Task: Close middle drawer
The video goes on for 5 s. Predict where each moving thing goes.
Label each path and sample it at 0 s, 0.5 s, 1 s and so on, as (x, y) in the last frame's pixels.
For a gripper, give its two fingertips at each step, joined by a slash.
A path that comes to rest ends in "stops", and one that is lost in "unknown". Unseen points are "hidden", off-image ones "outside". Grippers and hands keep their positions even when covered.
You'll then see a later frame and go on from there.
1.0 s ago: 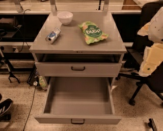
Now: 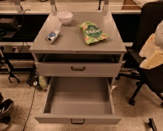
robot gripper: (139, 54)/(140, 66) (142, 64)/(142, 67) (142, 70)/(142, 72) (140, 75)/(140, 77) (132, 88)/(132, 90) (127, 95)/(128, 98) (124, 101)/(125, 103) (122, 105)/(123, 107) (116, 112)/(117, 115) (114, 114)/(115, 116) (112, 115)/(113, 118)

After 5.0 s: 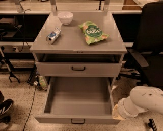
gray drawer with black handle: (79, 101) (79, 101) (79, 101) (79, 100) (79, 98) (79, 95) (79, 90) (79, 90) (79, 88) (79, 87) (79, 86)
robot gripper: (112, 115)/(113, 118) (109, 119)/(110, 122) (105, 123)/(106, 126) (102, 125)/(103, 128) (99, 124)/(100, 126) (98, 121)/(99, 123) (96, 116)/(97, 118) (94, 109)/(95, 111) (92, 99)/(93, 101) stops

